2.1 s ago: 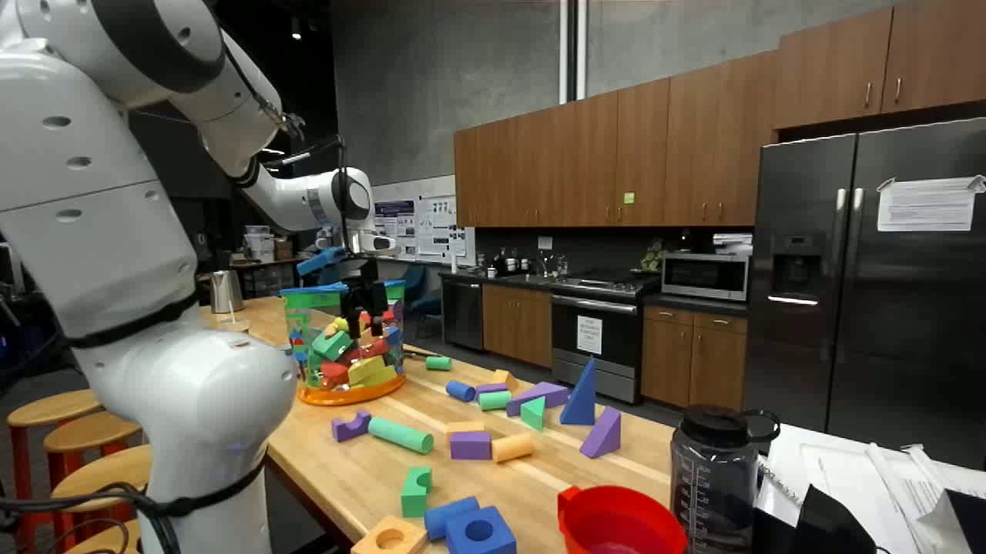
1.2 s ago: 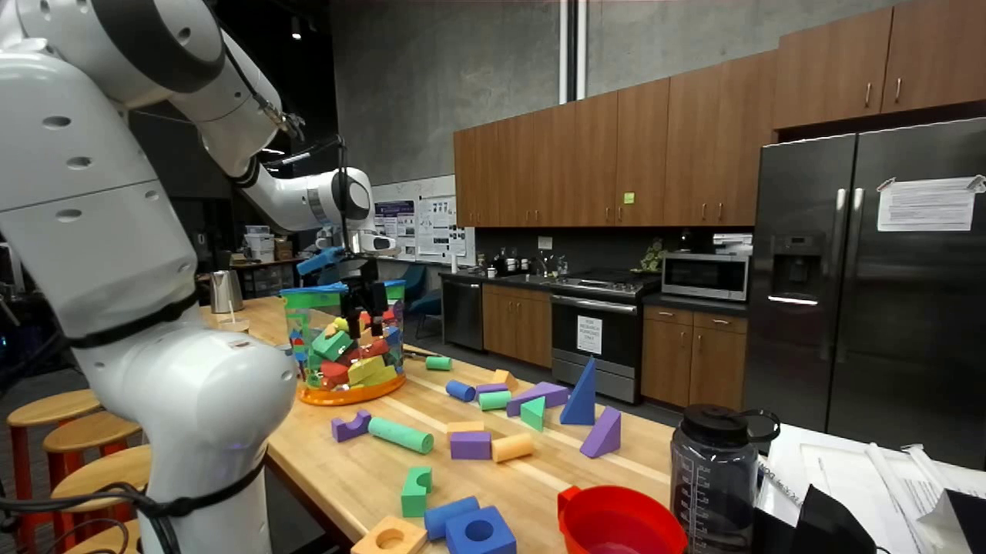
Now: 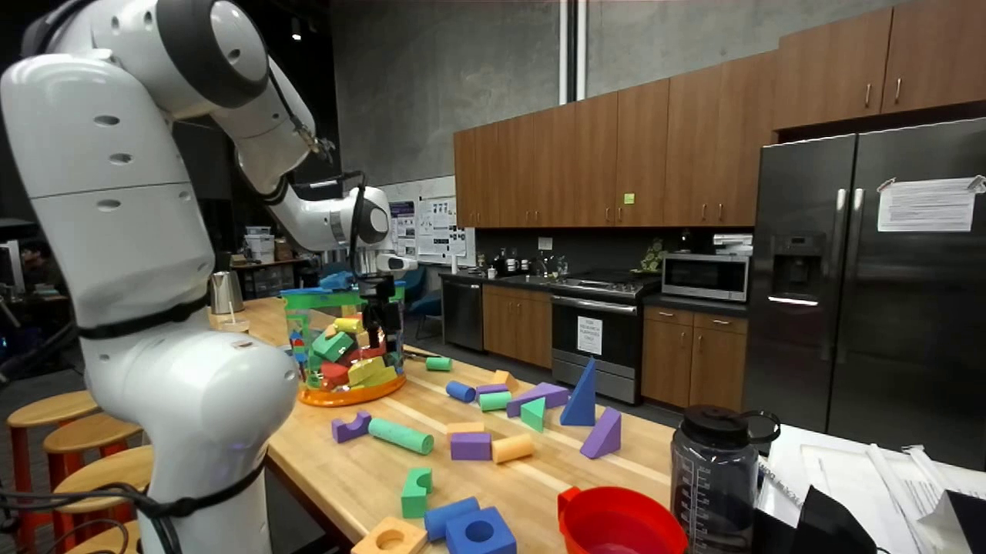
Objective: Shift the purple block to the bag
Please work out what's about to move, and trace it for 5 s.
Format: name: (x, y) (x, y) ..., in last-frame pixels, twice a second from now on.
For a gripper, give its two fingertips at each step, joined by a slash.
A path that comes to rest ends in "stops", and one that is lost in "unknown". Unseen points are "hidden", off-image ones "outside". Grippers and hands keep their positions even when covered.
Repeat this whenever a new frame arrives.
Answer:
purple arch block: (351, 426) (351, 426) (351, 426) (351, 426) (351, 426) (351, 426) (351, 426) (350, 426) (361, 425) (378, 423) (395, 421)
gripper: (391, 351)/(376, 347) (405, 381)/(392, 376) (388, 399)/(371, 397) (382, 412)/(361, 409) (377, 411)/(355, 403) (378, 419)/(354, 409) (361, 440)/(338, 426) (353, 448)/(330, 432) (338, 427)/(319, 407) (357, 418)/(338, 398) (391, 417)/(370, 399)

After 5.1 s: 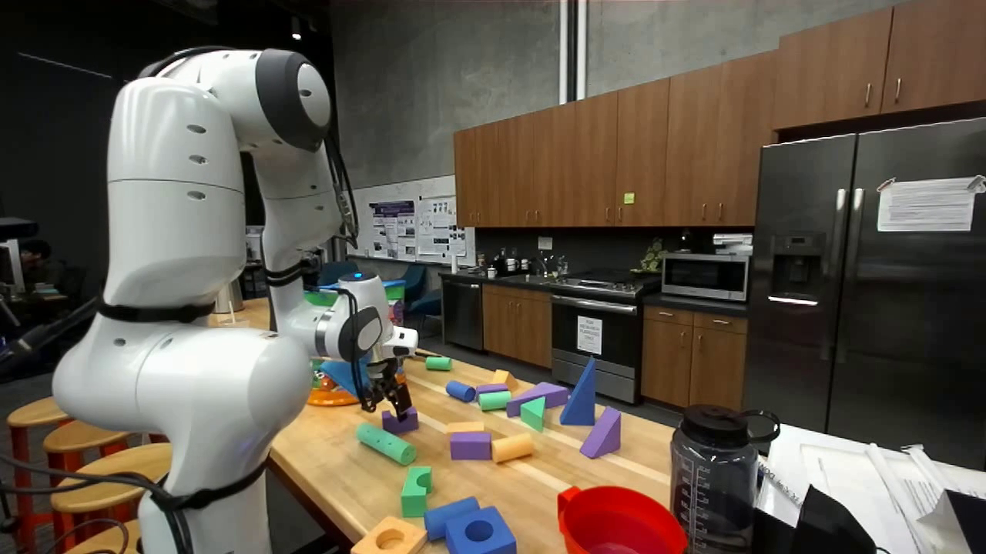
purple arch block: (399, 420) (413, 420) (422, 420) (424, 420) (424, 420) (424, 420) (424, 420) (425, 419) (437, 420) (394, 383) (359, 339)
gripper: (402, 417)/(380, 401) (434, 401)/(411, 387) (435, 368)/(419, 362) (414, 374)/(405, 372) (427, 395)/(418, 392) (432, 416)/(423, 410) (442, 421)/(431, 413) (442, 417)/(436, 412) (456, 419)/(449, 415) (431, 395)/(425, 394) (366, 330)/(360, 327)

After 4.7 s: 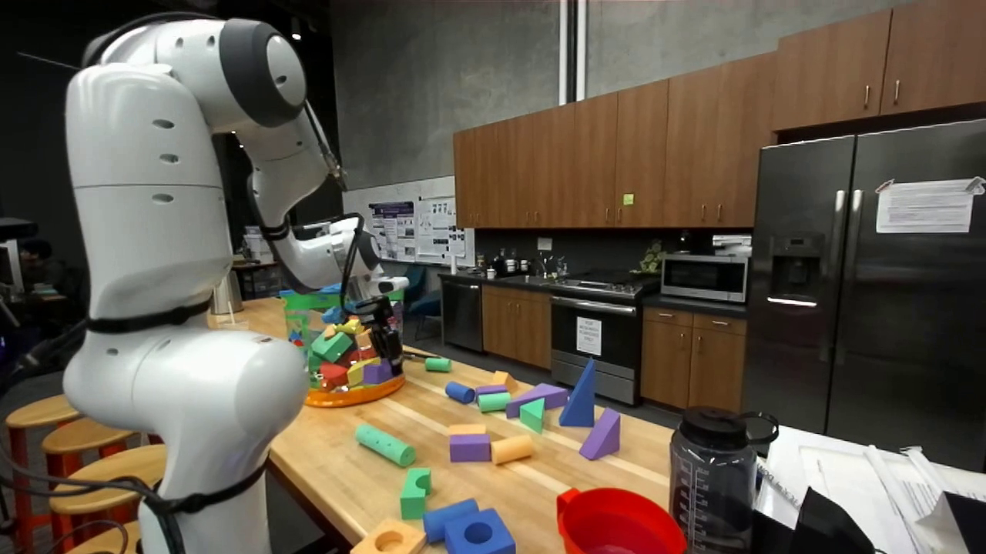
purple arch block: (379, 371) (349, 323) (324, 286) (310, 277) (296, 286) (282, 291) hidden hidden (368, 317) stops
gripper: (402, 374)/(396, 373) (360, 314)/(354, 311) (345, 282)/(338, 276) (327, 269)/(319, 259) (317, 283)/(308, 272) (302, 276)/(293, 264) (311, 249)/(302, 237) (357, 247)/(348, 235) (371, 259)/(355, 236) (382, 259)/(368, 235) (440, 259)/(431, 233)

